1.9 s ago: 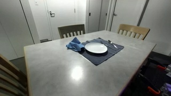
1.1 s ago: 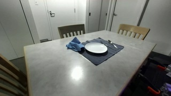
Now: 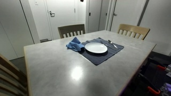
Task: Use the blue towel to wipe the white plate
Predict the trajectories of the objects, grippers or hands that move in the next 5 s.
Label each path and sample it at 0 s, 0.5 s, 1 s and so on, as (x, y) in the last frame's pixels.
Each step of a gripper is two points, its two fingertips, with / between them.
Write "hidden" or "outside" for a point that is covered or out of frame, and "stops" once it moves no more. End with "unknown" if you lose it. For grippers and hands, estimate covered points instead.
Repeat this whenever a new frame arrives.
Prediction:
gripper: (81, 1)/outside (77, 15)/(68, 11) (78, 15)/(69, 12) (84, 24)/(77, 23) (85, 25)/(78, 24) (82, 32)/(76, 32) (83, 36)/(76, 37) (83, 36)/(76, 38) (82, 40)/(76, 43) (81, 43)/(75, 46) (80, 45)/(74, 48)

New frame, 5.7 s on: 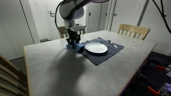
blue towel: (75, 46) (75, 46) (75, 44) (76, 40) (80, 38) (87, 40) (94, 43) (95, 46) (95, 47) (94, 47) (92, 47)
gripper: (78, 46)/(74, 49) (77, 47)/(76, 47) (76, 45)/(75, 45) (77, 41)/(76, 41) (80, 40)/(79, 40) (86, 40)/(85, 40) (94, 44)/(93, 44) (97, 49)/(96, 49) (96, 49)/(95, 49) (94, 49)/(93, 50) (91, 49)/(90, 49)

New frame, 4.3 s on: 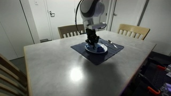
blue towel: (95, 47) (93, 47) (91, 47) (93, 46) (95, 46) (99, 47) (99, 48) (97, 48) (95, 47) (95, 46) (97, 46)
gripper: (95, 49)/(95, 49) (93, 49)/(92, 50) (91, 47)/(90, 48) (93, 47)/(92, 48) (94, 47)/(93, 48) (99, 49)/(98, 49) (101, 51)/(100, 51) (96, 51)/(95, 51) (94, 49)/(93, 50) (94, 48)/(93, 48) (96, 47)/(95, 47)

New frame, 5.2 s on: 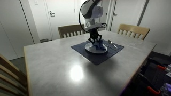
blue towel: (98, 46) (103, 47) (99, 49) (96, 48) (93, 46) (90, 45) (93, 46) (95, 46) (98, 47) (99, 43) (102, 35)
white plate: (96, 48) (96, 48) (96, 48) (94, 48) (92, 48) (90, 49) stops
gripper: (98, 47)/(97, 47) (104, 50)/(103, 50) (98, 51)/(97, 51) (89, 49)/(88, 49) (87, 47)/(86, 47) (89, 46)/(88, 47) (96, 49)/(95, 49) (98, 50)/(97, 50) (98, 49)/(97, 50) (100, 44)/(99, 44) (102, 36)/(101, 36)

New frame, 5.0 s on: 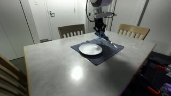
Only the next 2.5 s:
blue towel: (102, 35) (95, 33) (92, 37) (92, 41) stops
gripper: (102, 36)/(101, 36) (96, 34)/(95, 34) (93, 38)/(92, 38) (92, 42)/(92, 42) (93, 40)/(90, 41) (96, 32)/(90, 34)

